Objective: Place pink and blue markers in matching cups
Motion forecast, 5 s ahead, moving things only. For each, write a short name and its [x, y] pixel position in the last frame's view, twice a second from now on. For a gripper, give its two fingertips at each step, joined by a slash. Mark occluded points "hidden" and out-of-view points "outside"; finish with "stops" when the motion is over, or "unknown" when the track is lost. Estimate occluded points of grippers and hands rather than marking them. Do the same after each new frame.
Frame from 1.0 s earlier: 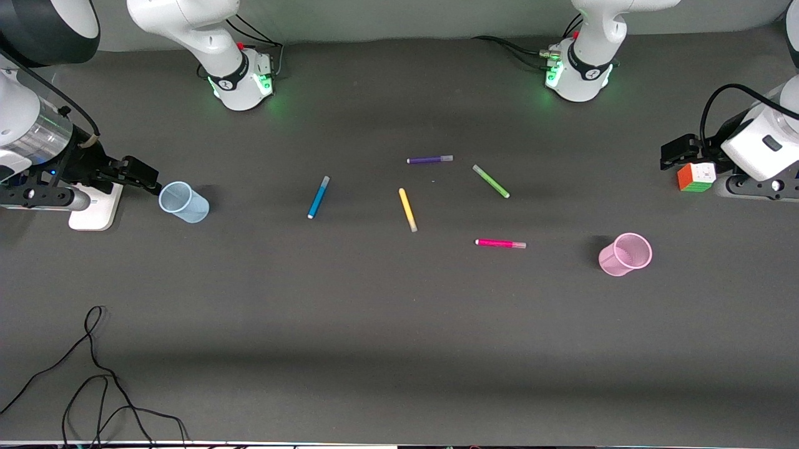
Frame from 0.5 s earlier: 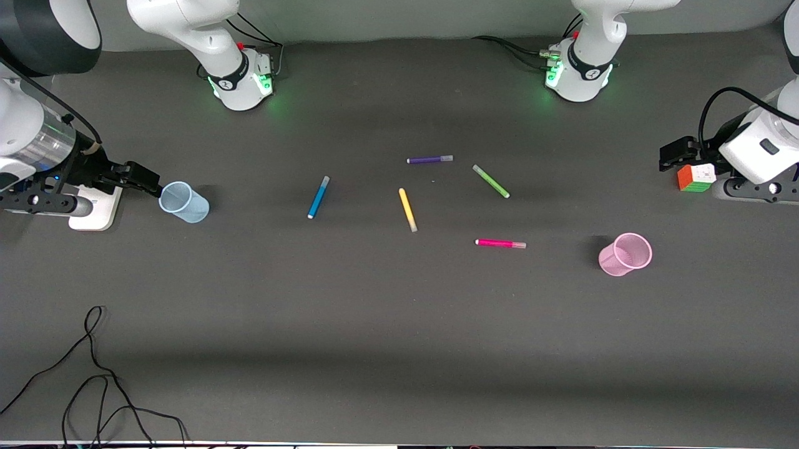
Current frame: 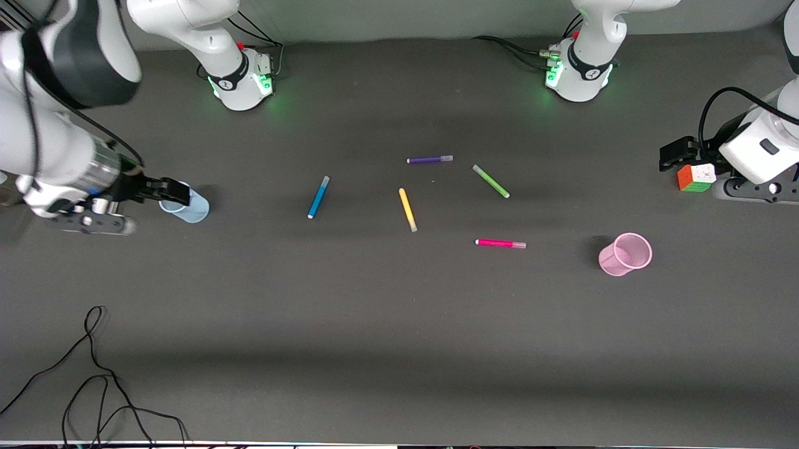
blue marker: [318, 197] [318, 197] [318, 197] [318, 197] [318, 197] [317, 197] [301, 203] [236, 220] [197, 216] [167, 208] [148, 201]
robot's left gripper: [663, 166]/[714, 170] [663, 167]/[714, 171] [649, 169]/[699, 174] [602, 154]/[645, 178] [543, 150]/[578, 181] [524, 175]/[555, 204] [502, 198]/[526, 224] [501, 215]/[521, 240] [500, 229]/[520, 253] [503, 235]/[519, 254] [509, 243]/[513, 248]
robot's right gripper: [145, 198]/[187, 201] [208, 211]/[245, 213] [267, 202]/[300, 208] [289, 201]/[318, 208] [296, 202]/[323, 210] [306, 205]/[318, 209] [299, 212]/[304, 214] [226, 233]/[232, 234] [156, 233]/[164, 234] [163, 218]/[170, 218] [145, 209]/[152, 209]

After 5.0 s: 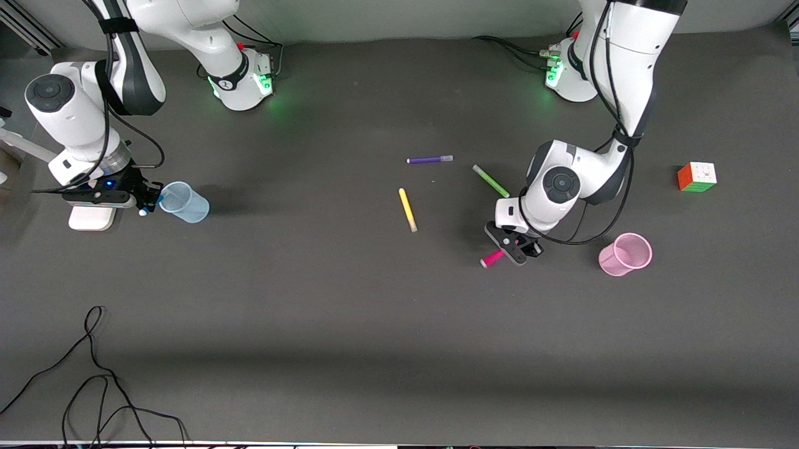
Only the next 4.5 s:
blue marker: [147, 201] [162, 203] [175, 206] stops
pink marker: [502, 252] [517, 251] [583, 217] [609, 213] [634, 210] [644, 216] [641, 231] [624, 246] stops
robot's left gripper: [508, 243]/[514, 249] [523, 235]/[528, 239] [589, 196]/[596, 200] [665, 178]/[672, 180] [656, 184]/[663, 185] [644, 203]/[651, 203] [640, 219]/[647, 219] [633, 225]/[661, 227] [640, 230]/[682, 232] [680, 215]/[727, 216]
robot's right gripper: [145, 209]/[151, 210] [153, 210]/[160, 210] [152, 211]/[168, 212] [134, 207]/[170, 209] [139, 197]/[177, 199] [94, 160]/[142, 159] [97, 153]/[144, 152] [99, 154]/[146, 152] [98, 154]/[146, 152] [93, 159]/[140, 159]

